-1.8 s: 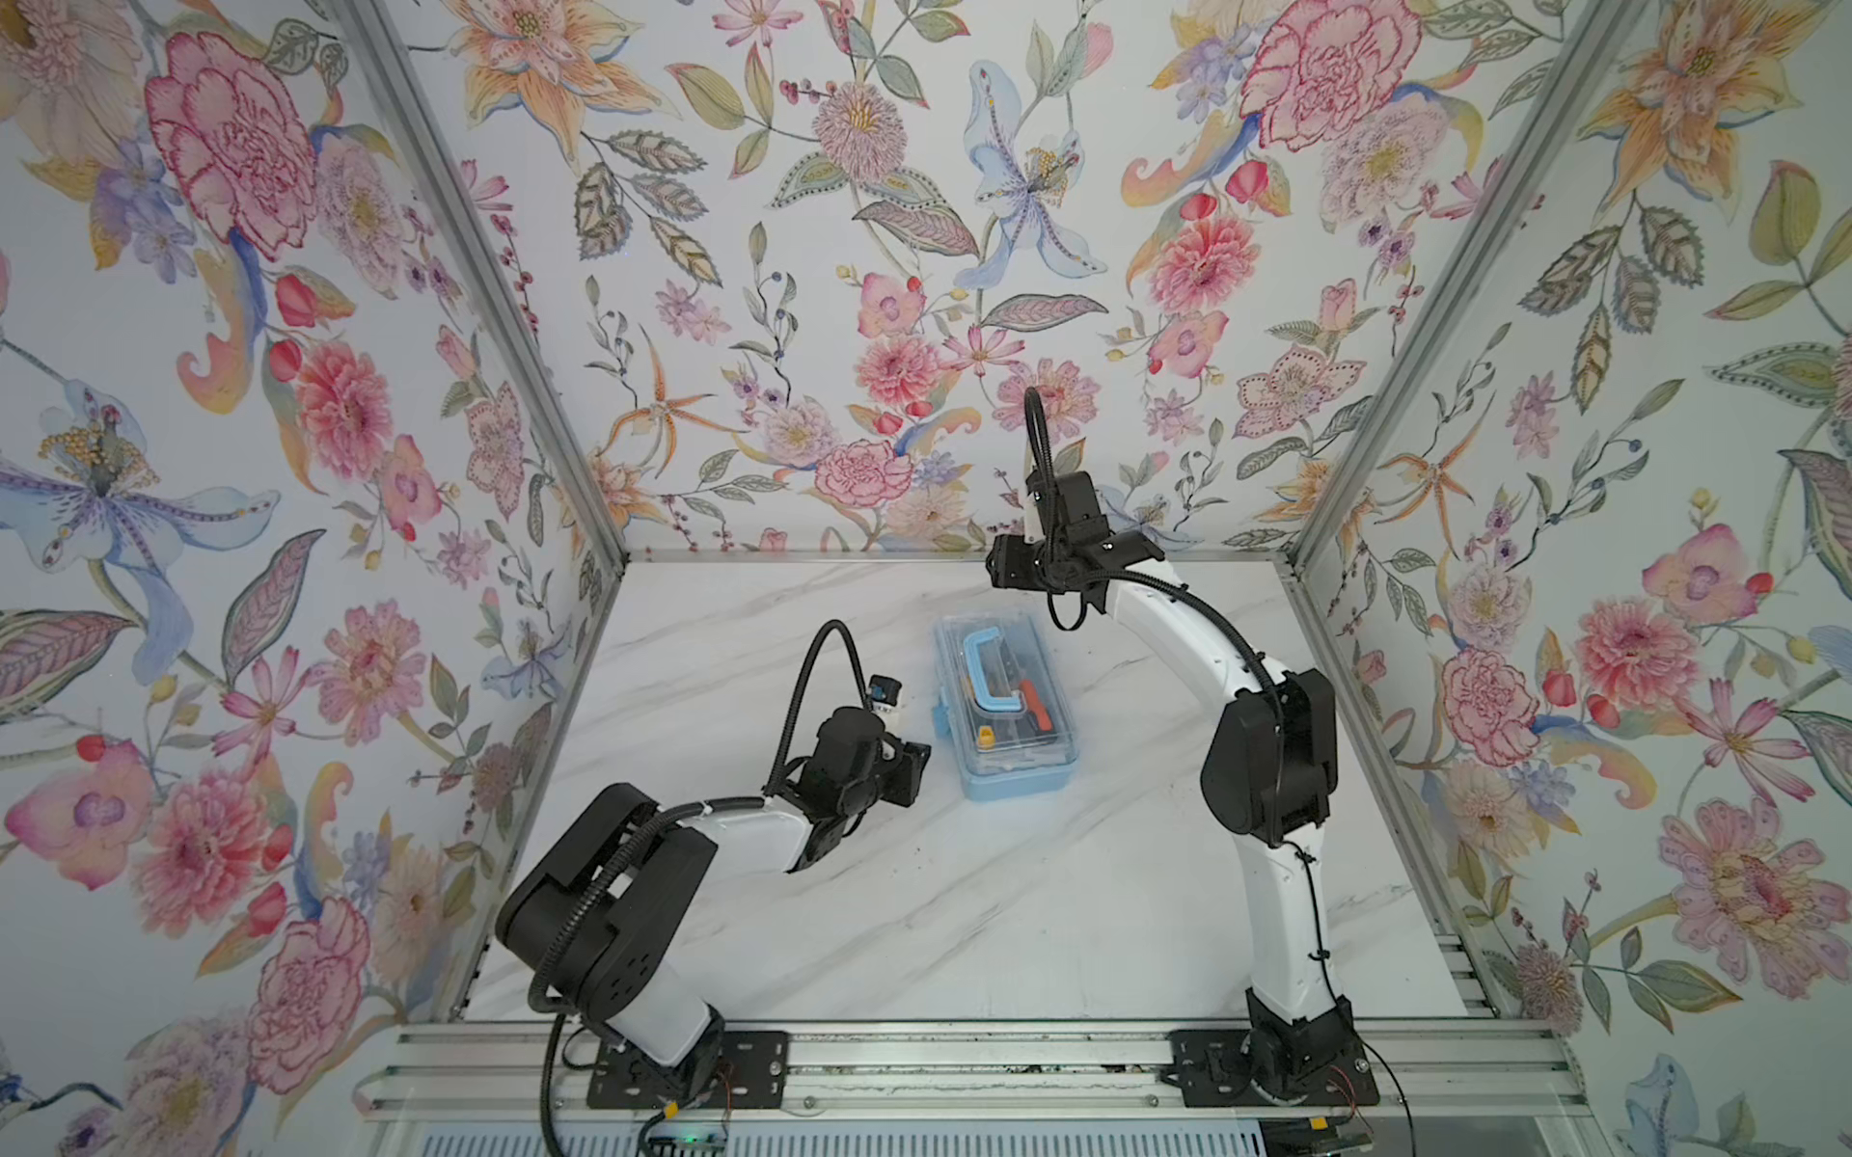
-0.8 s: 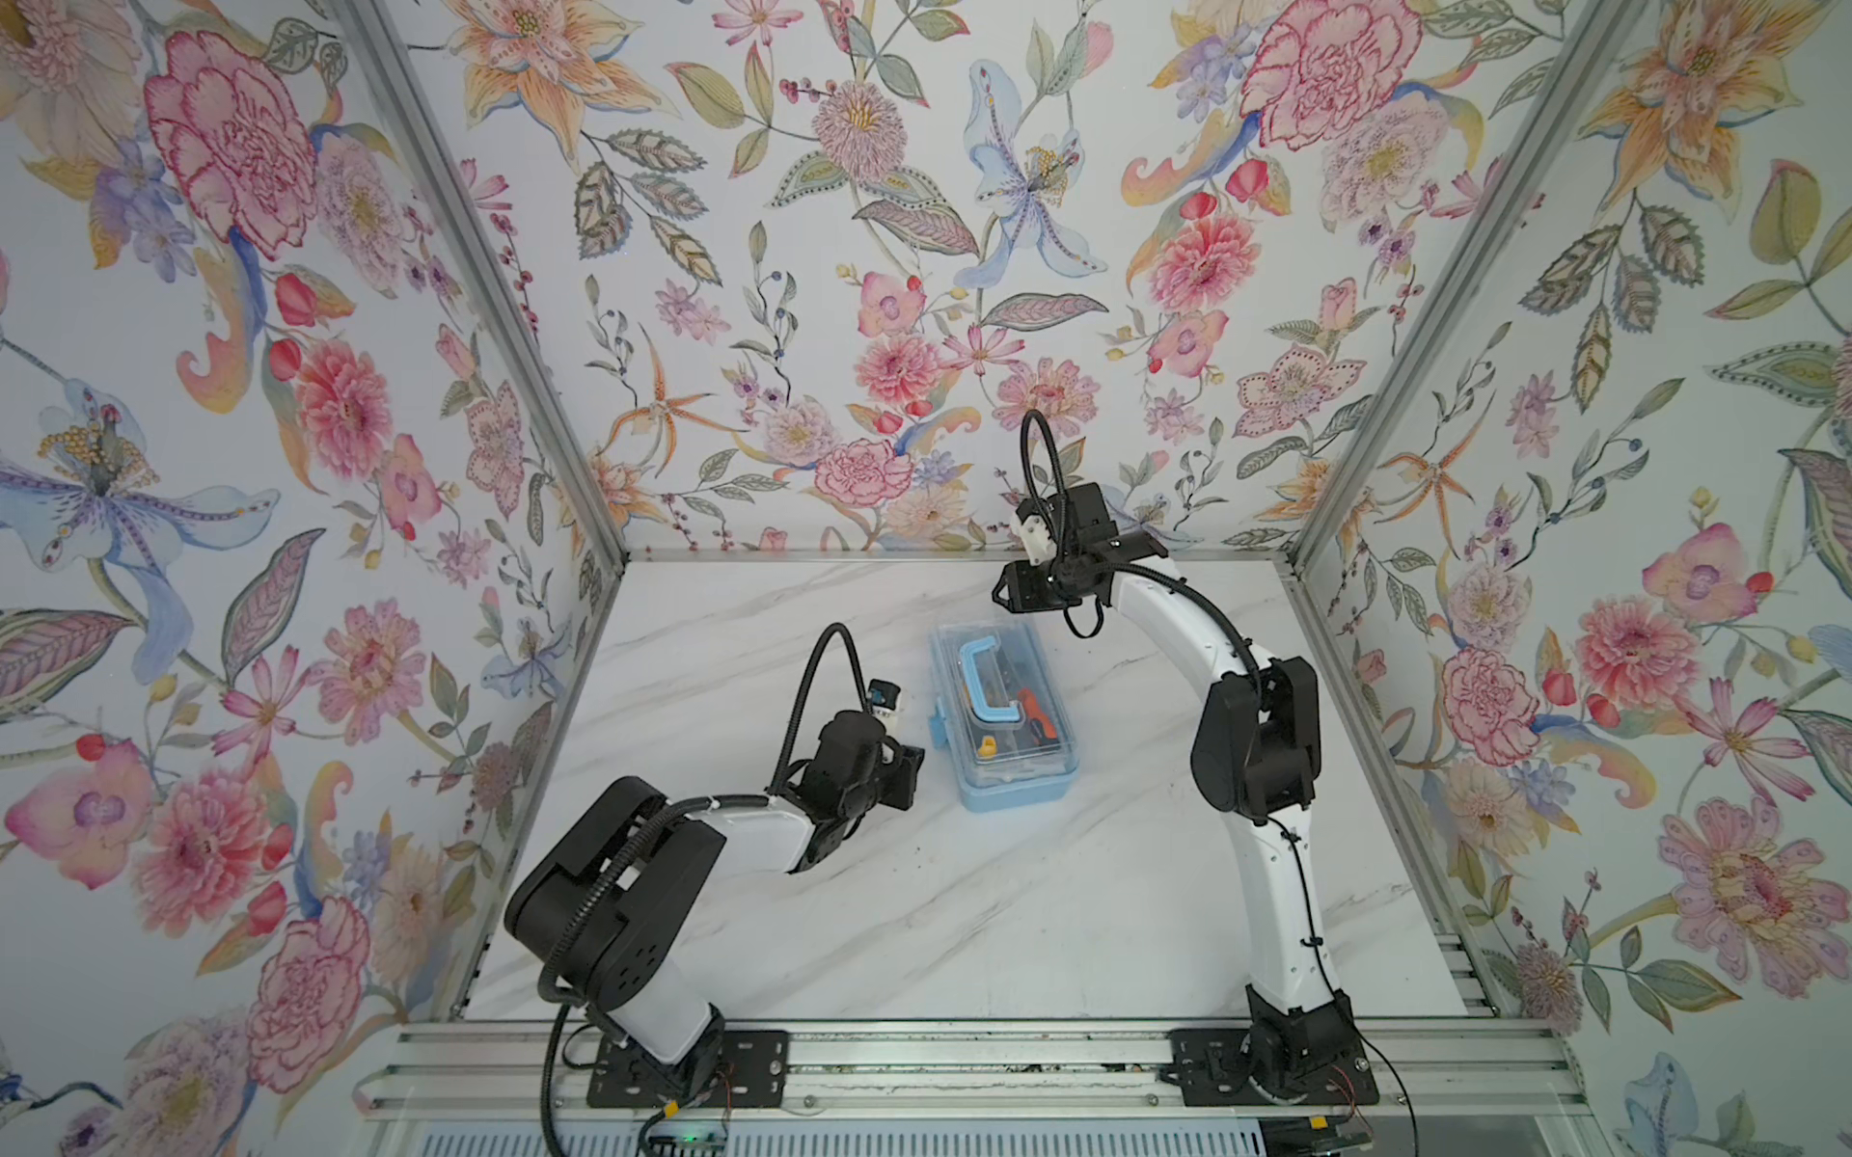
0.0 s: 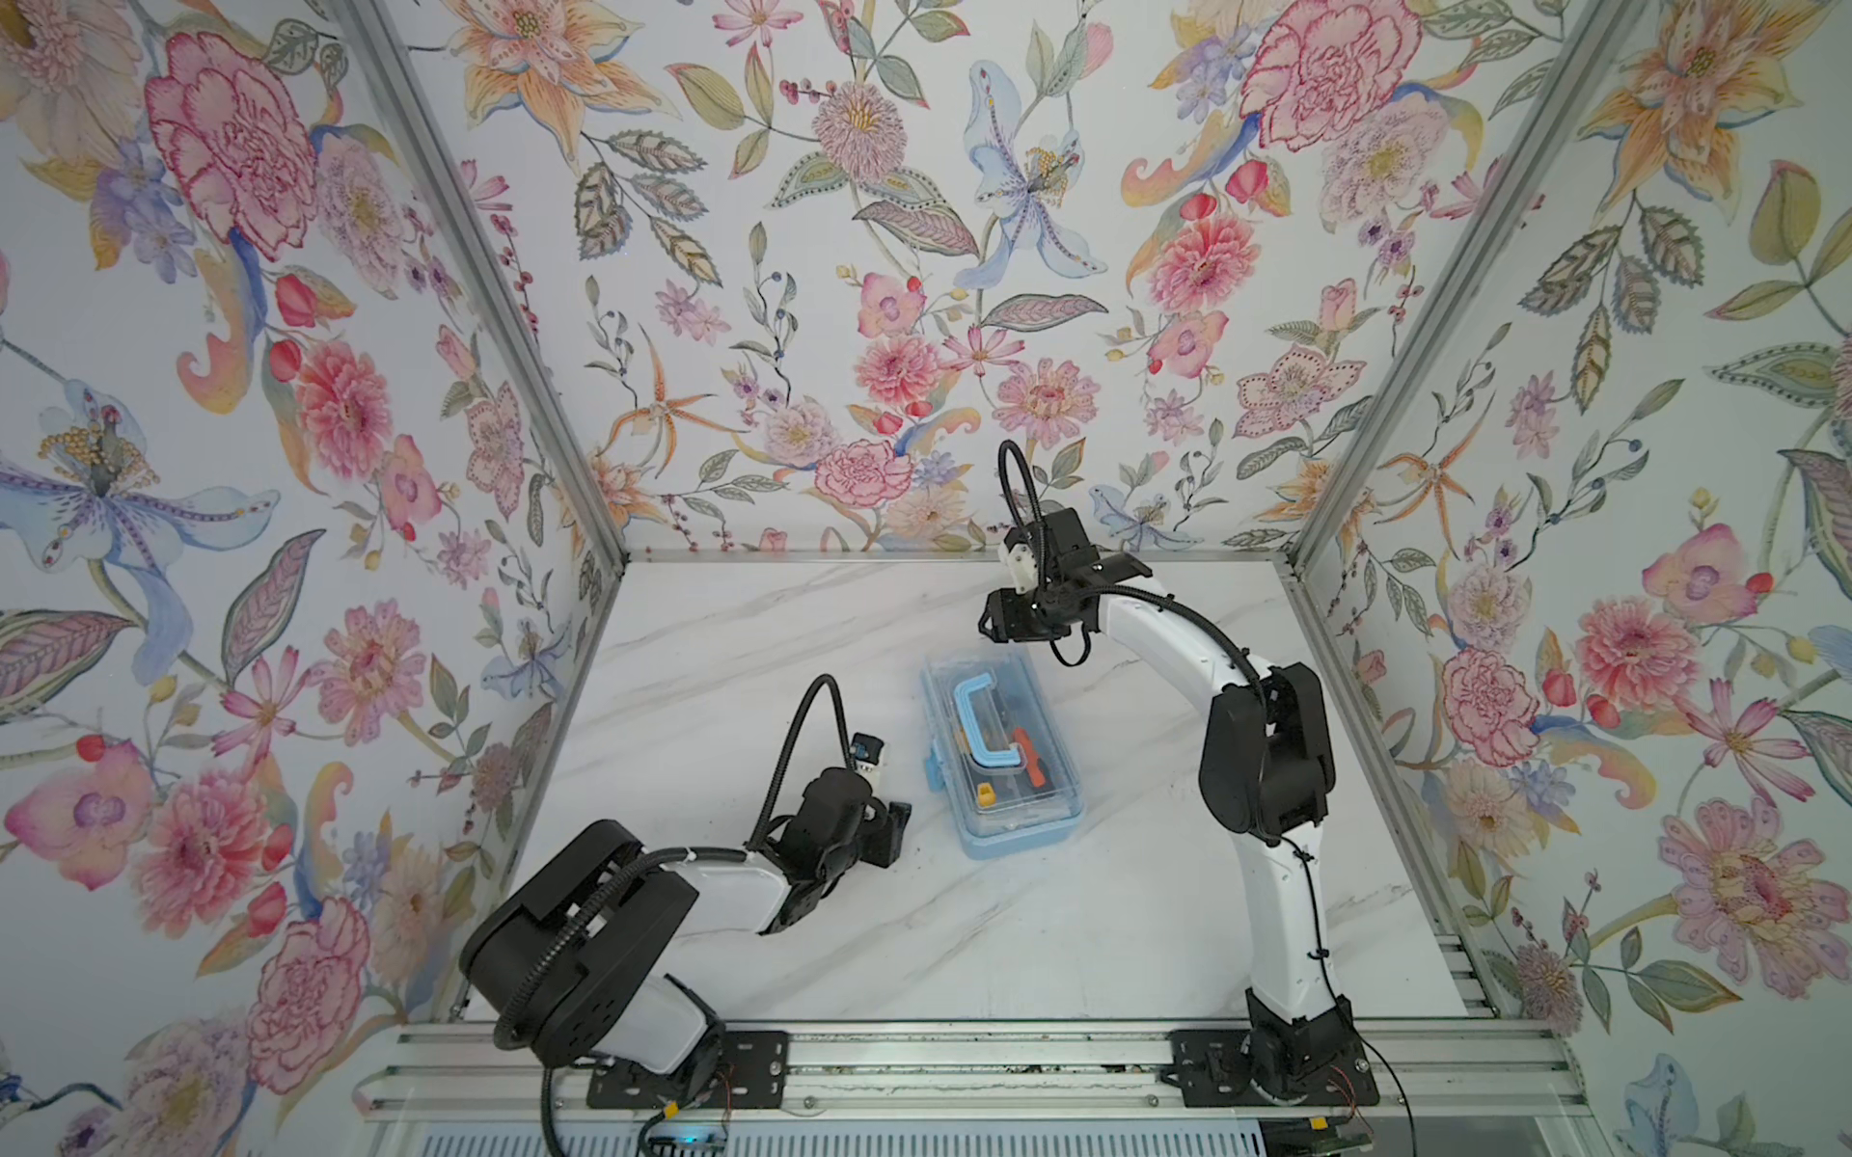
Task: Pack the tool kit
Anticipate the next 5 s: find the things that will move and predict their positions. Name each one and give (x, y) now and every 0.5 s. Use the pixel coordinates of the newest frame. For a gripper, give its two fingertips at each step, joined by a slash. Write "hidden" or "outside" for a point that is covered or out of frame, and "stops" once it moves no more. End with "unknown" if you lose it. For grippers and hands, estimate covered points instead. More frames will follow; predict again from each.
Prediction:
robot's left gripper: (874, 800)/(909, 810) (874, 804)/(908, 815) (901, 801)/(933, 813) (916, 783)/(944, 793) (915, 775)/(942, 784) (905, 771)/(932, 779) (892, 761)/(919, 768) (891, 748)/(919, 754) (891, 742)/(920, 747) (901, 728)/(929, 731) (905, 725)/(933, 727)
robot's right gripper: (980, 626)/(1010, 625) (986, 648)/(1015, 644) (989, 739)/(1017, 733) stops

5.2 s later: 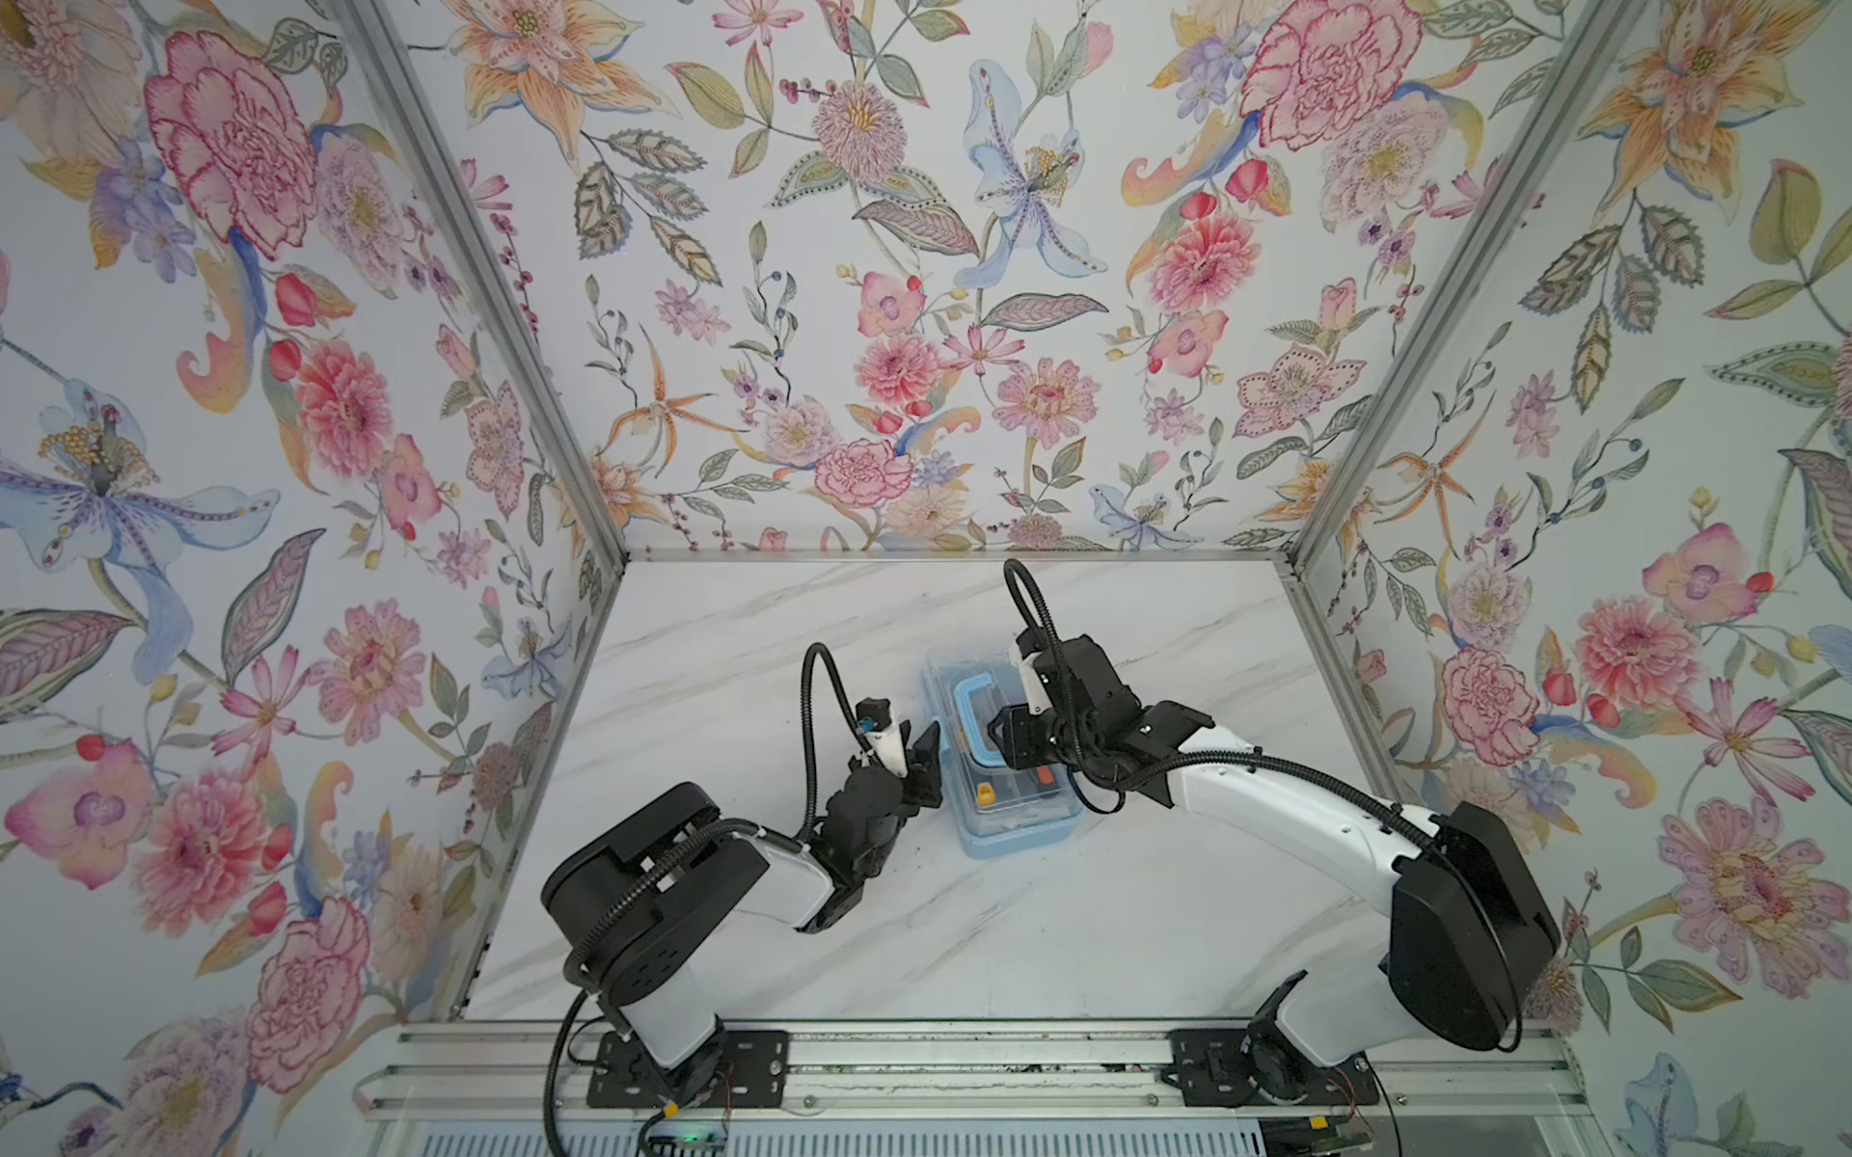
robot's left gripper: (911, 725)/(938, 727) (929, 736)/(941, 737) (929, 741)/(940, 741) (900, 745)/(919, 746) (919, 738)/(942, 735) (923, 754)/(942, 751) (914, 762)/(929, 760) stops

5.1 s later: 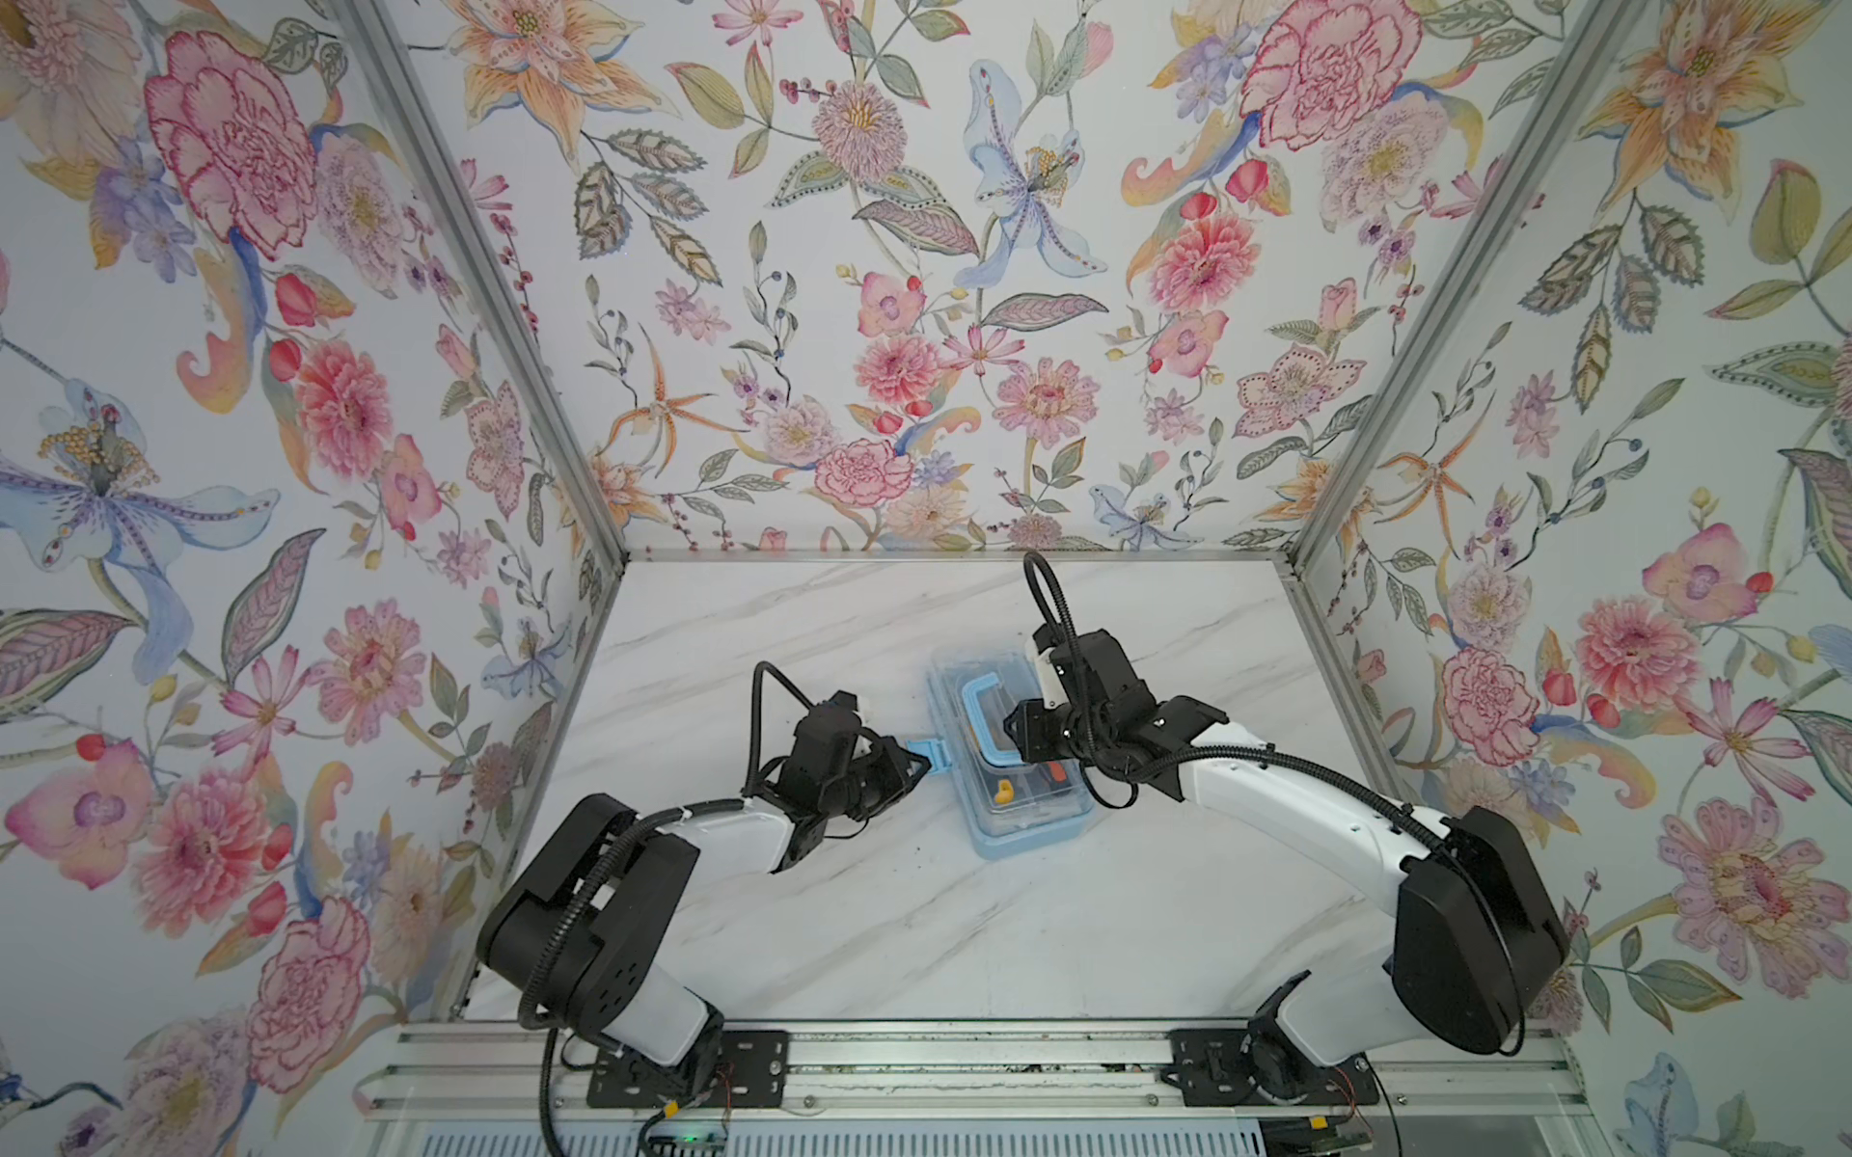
robot's left gripper: (926, 767)/(930, 763) (925, 769)/(928, 765) (920, 768)/(924, 764) (914, 765)/(917, 761) (911, 747)/(921, 736) (919, 711)/(932, 702) (860, 787)/(912, 788) (873, 800)/(923, 807) (885, 798)/(932, 807) (889, 786)/(935, 792) (879, 776)/(927, 780)
robot's right gripper: (1005, 727)/(1022, 725) (997, 727)/(1009, 725) (979, 732)/(988, 731) (969, 727)/(977, 726) (960, 727)/(968, 725) stops

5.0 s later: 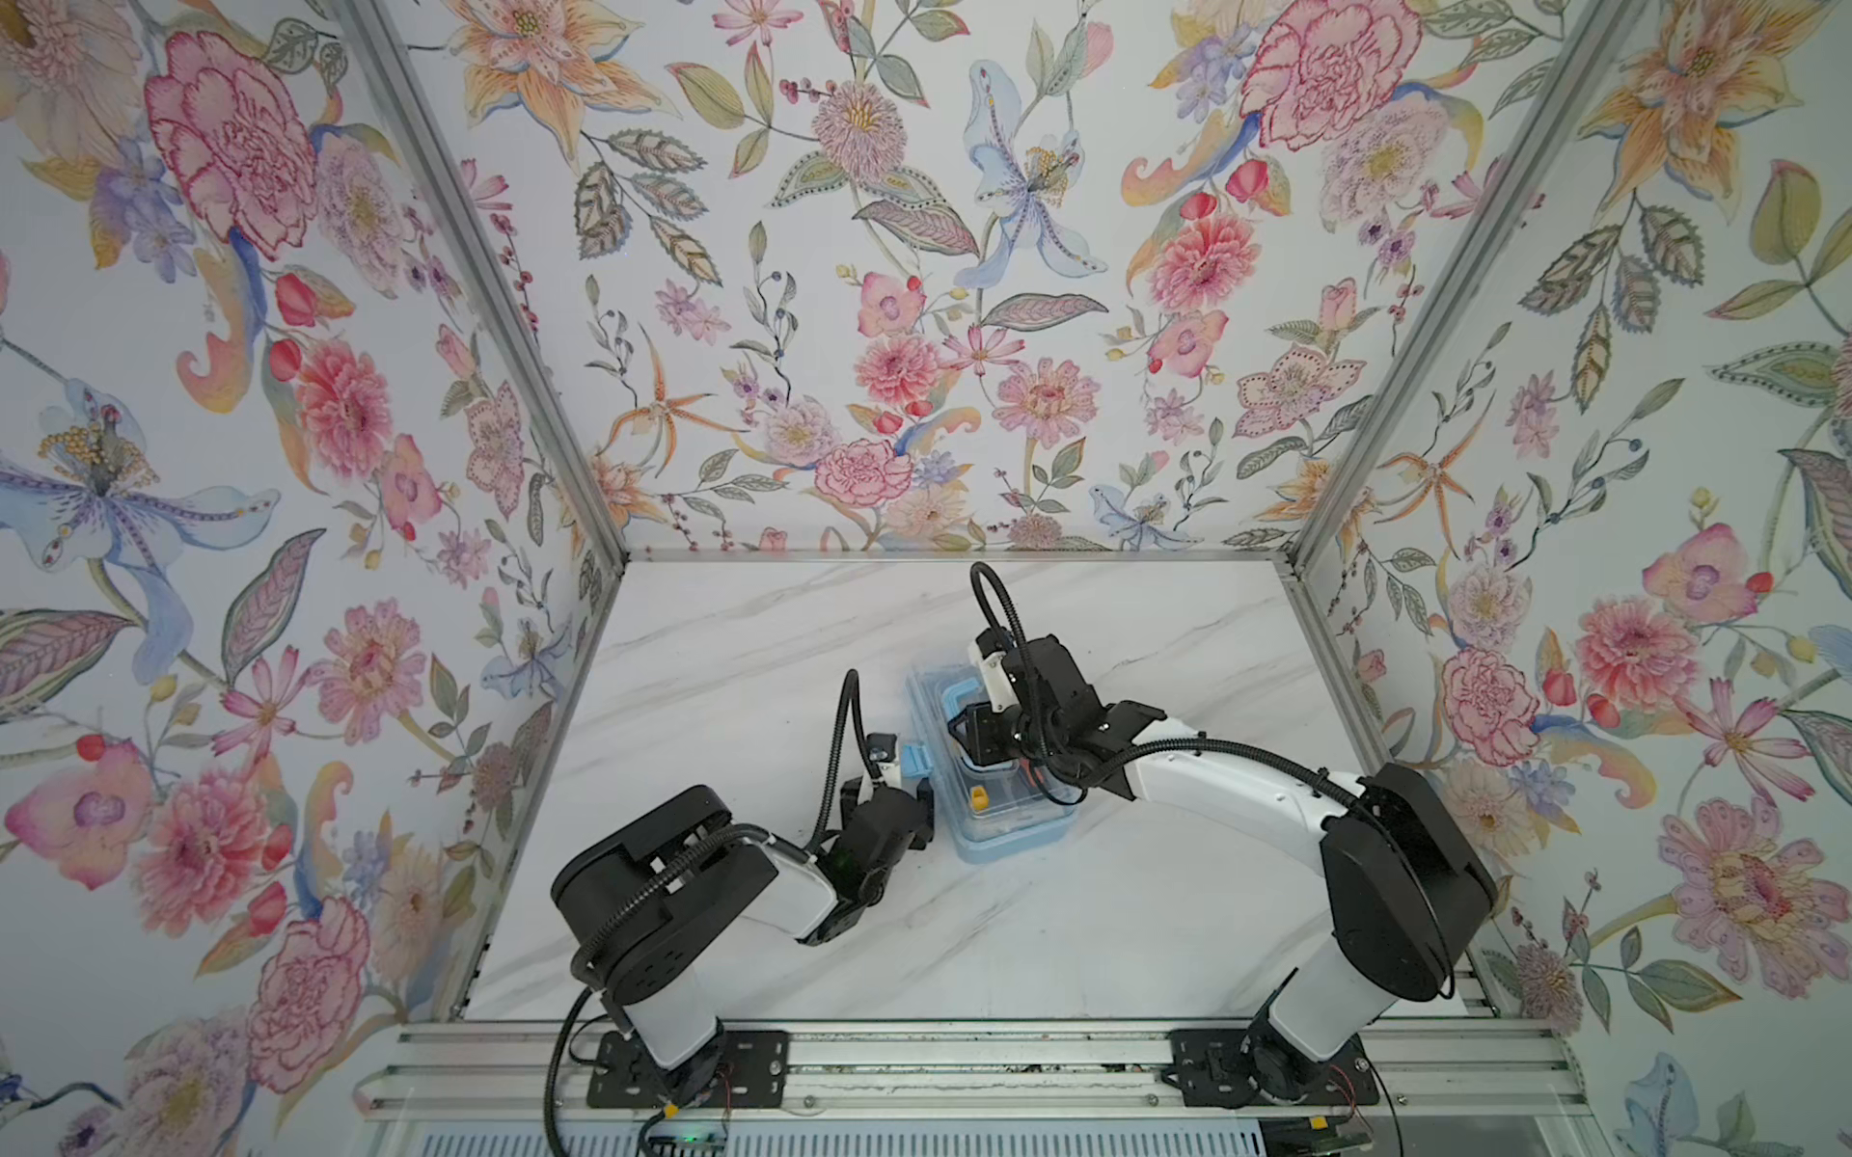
robot's left gripper: (880, 776)/(927, 780) (865, 778)/(913, 781) (862, 765)/(910, 765) (870, 759)/(916, 757) (876, 754)/(919, 748) (878, 753)/(919, 745) (883, 748)/(921, 740) (917, 754)/(932, 752) (918, 747)/(933, 744) (877, 711)/(916, 701) (879, 740)/(911, 732)

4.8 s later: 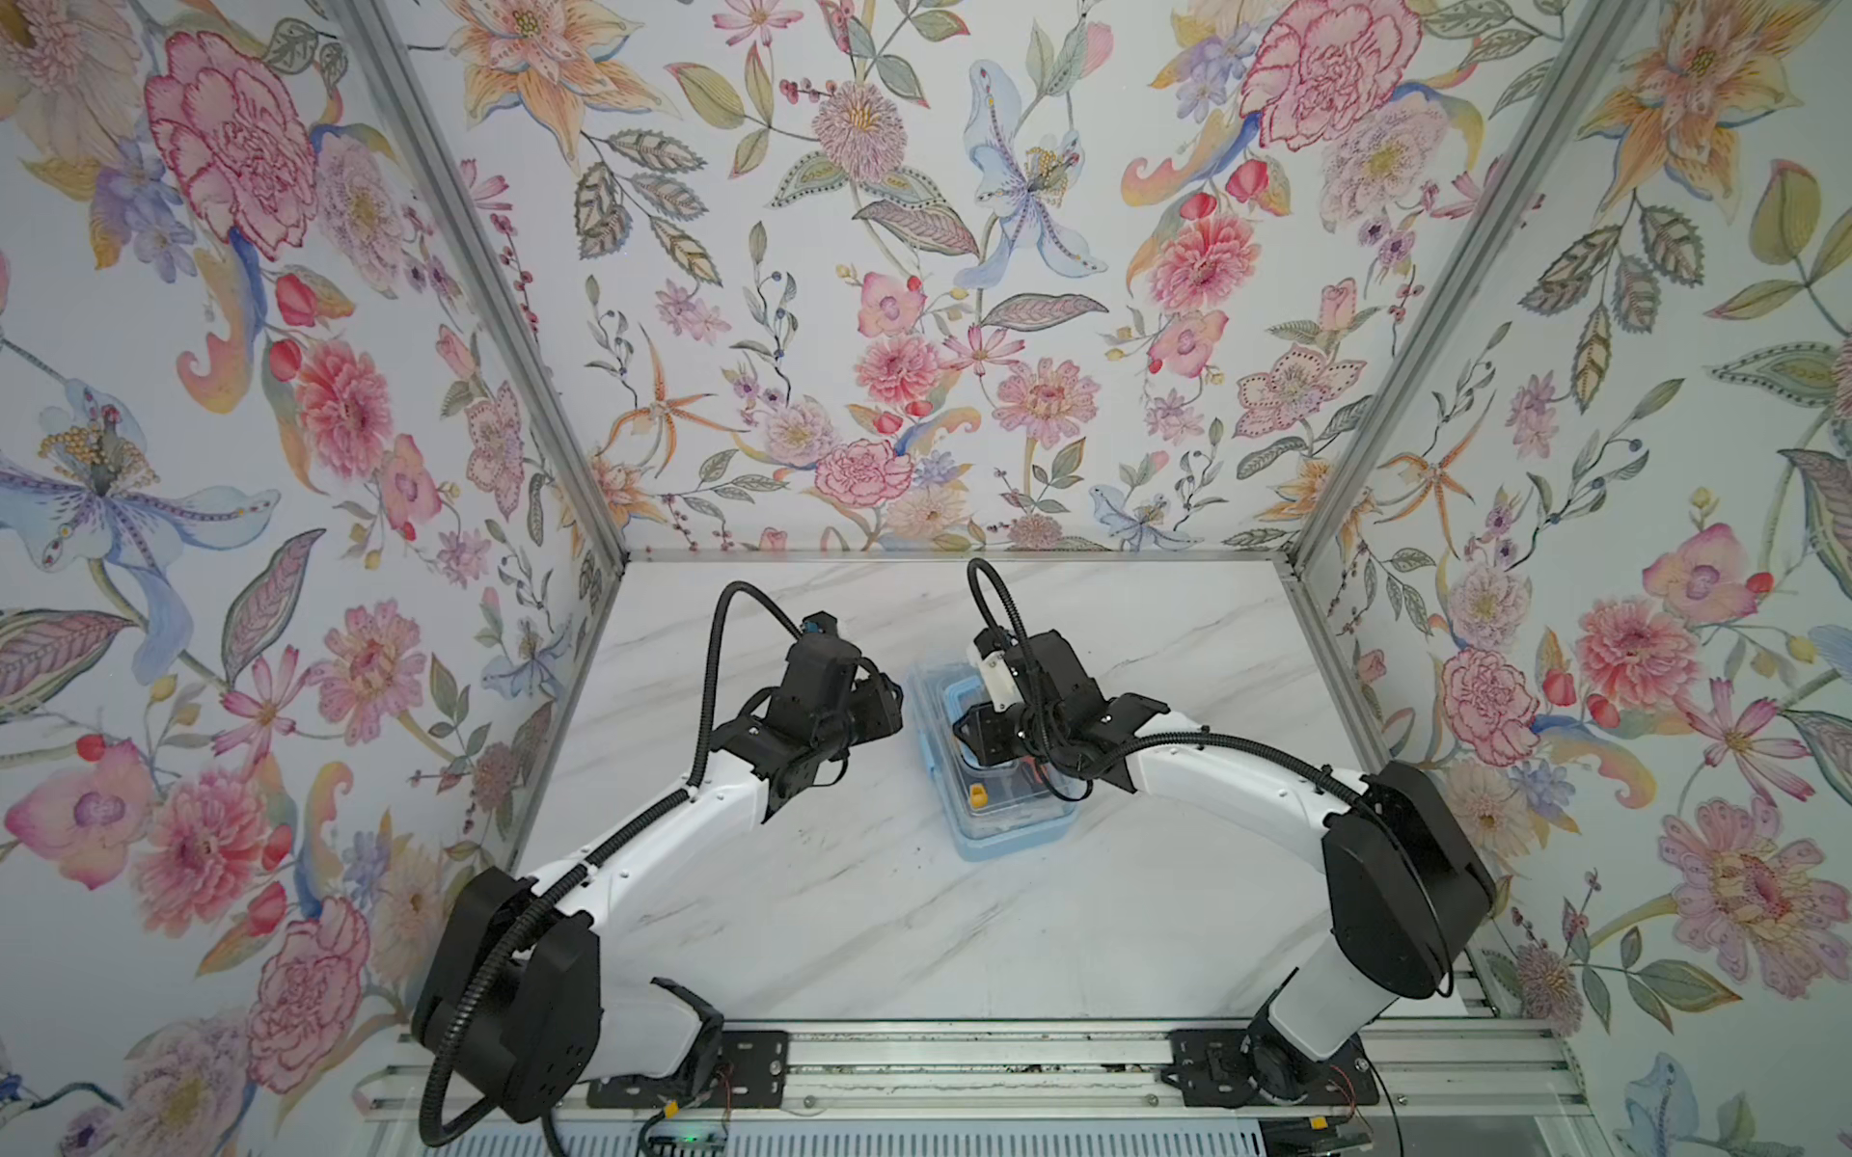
robot's left gripper: (866, 703)/(901, 693) (905, 759)/(937, 752) (909, 767)/(933, 759) (905, 765)/(926, 757) (901, 758)/(918, 751) (906, 768)/(918, 763) (906, 764)/(913, 760) (903, 760)/(911, 756) (908, 756)/(918, 751) (913, 753)/(928, 744) (913, 749)/(928, 739)

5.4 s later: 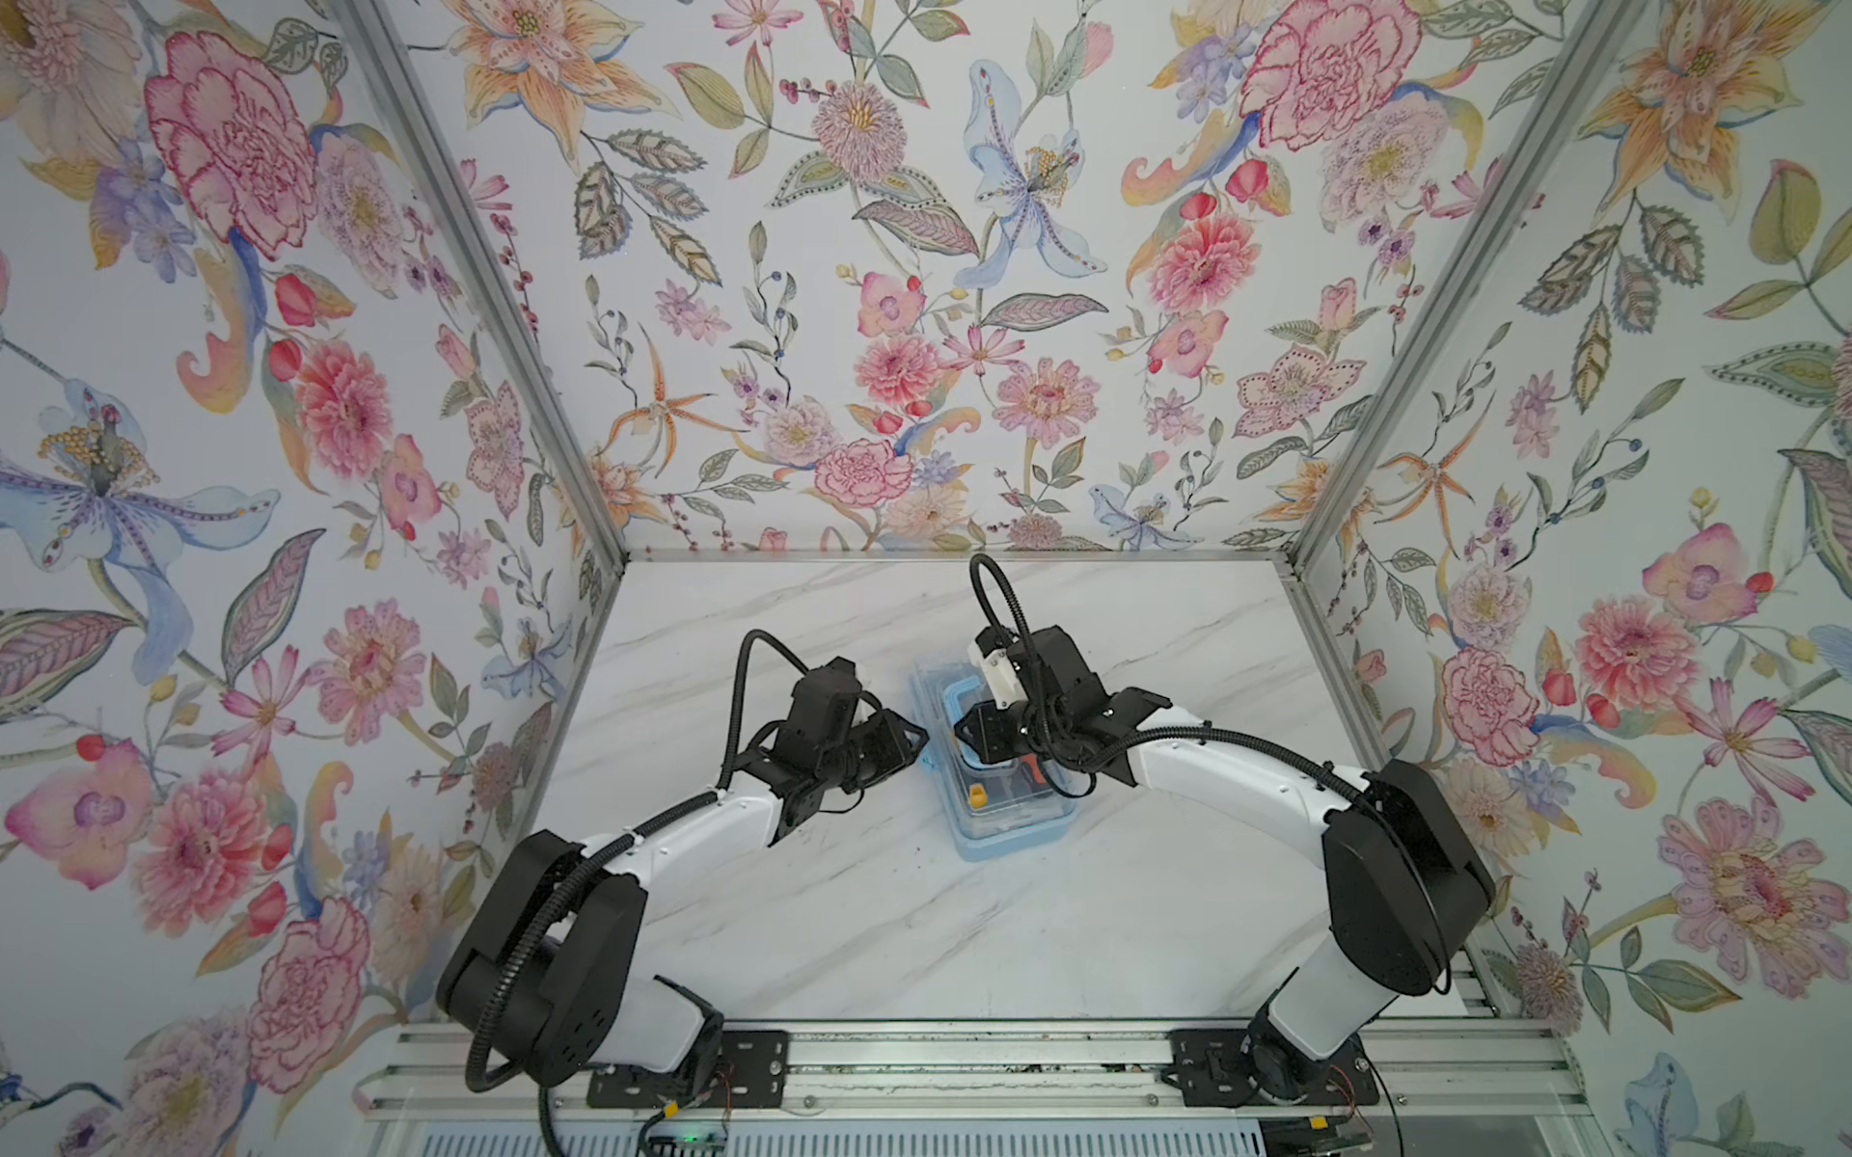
robot's left gripper: (913, 744)/(927, 736) (920, 738)/(932, 731) (920, 746)/(932, 739) (920, 742)/(931, 737) (920, 743)/(932, 738) (920, 762)/(933, 757) (920, 762)/(930, 757) (922, 753)/(929, 747) (920, 719)/(938, 713) (879, 682)/(928, 672) (890, 633)/(965, 653)
robot's right gripper: (957, 738)/(967, 735) (958, 735)/(965, 733) (958, 735)/(964, 733) (958, 734)/(964, 733) (957, 733)/(964, 732) (953, 727)/(959, 726) (951, 725)/(956, 724) (941, 718)/(945, 717) (946, 717)/(956, 716) (987, 728)/(1019, 724) (1063, 739)/(1137, 722)

